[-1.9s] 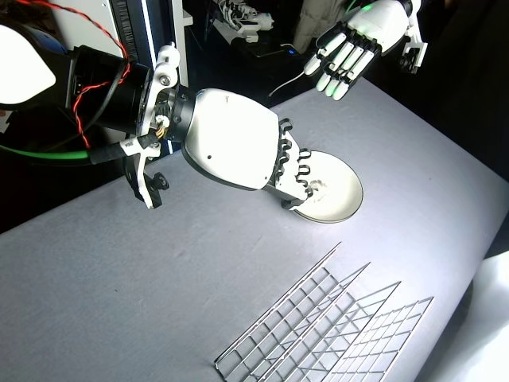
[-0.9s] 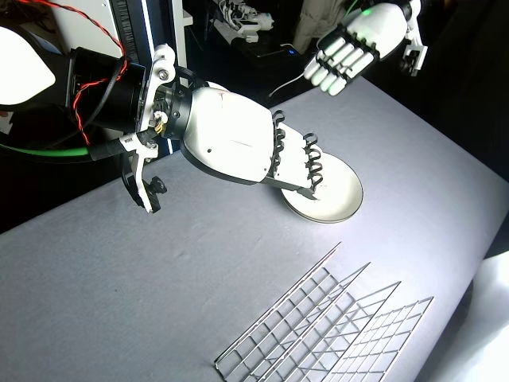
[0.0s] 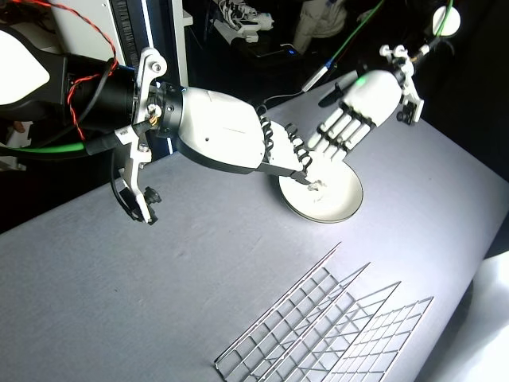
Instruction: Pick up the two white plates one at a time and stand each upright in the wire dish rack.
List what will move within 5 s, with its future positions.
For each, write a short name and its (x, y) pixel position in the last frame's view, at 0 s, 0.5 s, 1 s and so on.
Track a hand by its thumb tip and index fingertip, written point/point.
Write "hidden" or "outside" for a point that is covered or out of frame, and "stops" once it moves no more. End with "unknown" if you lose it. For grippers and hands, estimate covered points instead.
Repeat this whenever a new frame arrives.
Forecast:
white plate: (321, 186) (321, 186) (321, 186) (321, 186) (321, 186) (315, 191) (307, 196) stops
left robot hand: (235, 139)/(312, 161) (235, 157)/(310, 164) (248, 163)/(322, 165) (251, 167)/(323, 167) (253, 172)/(324, 170) (254, 176)/(325, 173) (243, 199)/(324, 189) (232, 210)/(322, 189) (251, 222)/(326, 193) (262, 222)/(328, 193) (270, 215)/(322, 189)
right robot hand: (321, 104)/(304, 153) (322, 117)/(309, 165) (327, 128)/(320, 170) (327, 129)/(320, 171) (327, 131)/(320, 172) (317, 137)/(315, 177) (307, 145)/(305, 182) (307, 145)/(305, 182) (307, 145)/(305, 182) (307, 145)/(305, 182) (310, 143)/(309, 180)

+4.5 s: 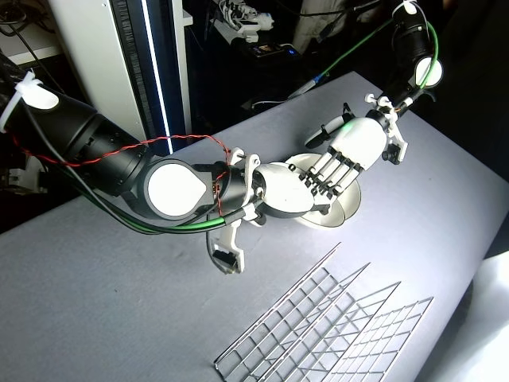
white plate: (307, 196) (306, 195) (306, 194) (306, 193) (309, 190) (320, 183) (344, 170) (363, 175) (371, 174) (388, 200) (394, 231)
left robot hand: (262, 222)/(328, 193) (270, 215)/(322, 189) (278, 208)/(316, 185) (286, 201)/(313, 181) (293, 197)/(321, 178) (306, 185)/(336, 170) (327, 162)/(362, 152) (345, 155)/(383, 146) (355, 152)/(395, 144) (372, 171)/(418, 163) (377, 201)/(431, 196)
right robot hand: (307, 145)/(305, 182) (310, 143)/(309, 180) (313, 140)/(314, 177) (320, 133)/(323, 170) (341, 103)/(352, 145) (357, 82)/(375, 126) (368, 74)/(389, 115) (372, 67)/(397, 110) (369, 67)/(395, 110) (364, 75)/(391, 112) (364, 78)/(387, 119)

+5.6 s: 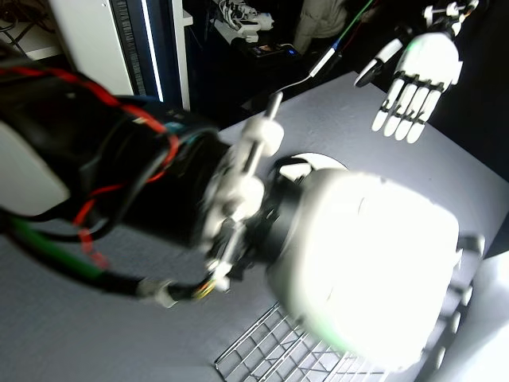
white plate: hidden (344, 315) (321, 334) (303, 348) (315, 335) (317, 331) hidden hidden (315, 341) stops
white plate: (320, 188) (320, 188) (320, 188) (320, 188) (320, 188) (320, 188) (321, 188) (326, 188) (332, 188) stops
wire dish rack: (324, 330) (322, 331) (317, 334) (313, 334) (315, 327) stops
left robot hand: (360, 256)/(414, 263) (333, 292)/(379, 304) (300, 321)/(342, 336) (285, 329)/(326, 344) (298, 316)/(341, 327) (297, 309)/(346, 322) (287, 290)/(379, 306) (271, 249)/(370, 239) (254, 208)/(362, 171) (266, 205)/(353, 172) (278, 203)/(344, 173)
right robot hand: (357, 85)/(375, 130) (336, 97)/(346, 143) (322, 107)/(329, 154) (315, 116)/(323, 164) (314, 124)/(321, 171) (317, 129)/(326, 176) (320, 133)/(330, 179) stops

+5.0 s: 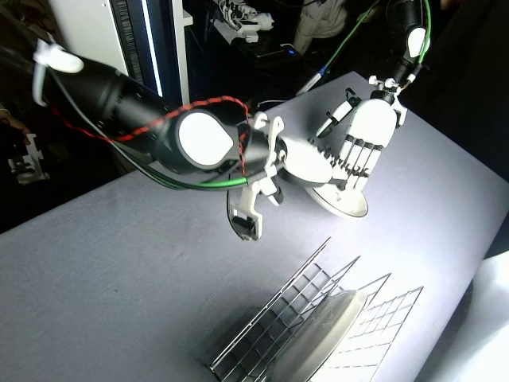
white plate: (332, 187) (332, 187) (333, 186) (333, 185) (330, 184) (326, 180) (328, 170) (335, 169) (345, 173) (343, 194) (335, 226)
left robot hand: (278, 203)/(344, 173) (289, 213)/(346, 181) (305, 206)/(343, 180) (313, 198)/(339, 176) (312, 194)/(338, 174) (313, 185)/(342, 166) (314, 166)/(346, 152) (319, 158)/(354, 148) (327, 156)/(364, 149) (326, 173)/(364, 170) (319, 202)/(358, 205)
right robot hand: (319, 135)/(331, 179) (319, 135)/(331, 179) (319, 135)/(331, 179) (319, 134)/(332, 179) (331, 127)/(347, 171) (348, 118)/(369, 162) (369, 102)/(395, 145) (376, 94)/(402, 140) (374, 90)/(397, 144) (372, 92)/(394, 146) (370, 97)/(393, 148)

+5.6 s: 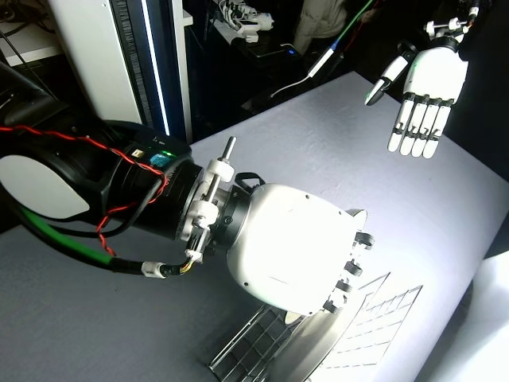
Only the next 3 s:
white plate: (315, 341) (313, 343) (305, 344) (299, 345) stops
white plate: (324, 265) (315, 267) (310, 265) (310, 260) stops
wire dish rack: (316, 326) (311, 322) (308, 319) stops
left robot hand: (310, 237)/(351, 246) (299, 241)/(337, 245) (289, 240)/(341, 245) (290, 220)/(383, 233) (308, 183)/(419, 207) (308, 141)/(403, 154) (298, 131)/(380, 115)
right robot hand: (367, 103)/(391, 150) (364, 104)/(387, 151) (362, 104)/(385, 151) (361, 104)/(384, 151) (359, 103)/(381, 151) (346, 96)/(365, 137) (338, 88)/(354, 119)

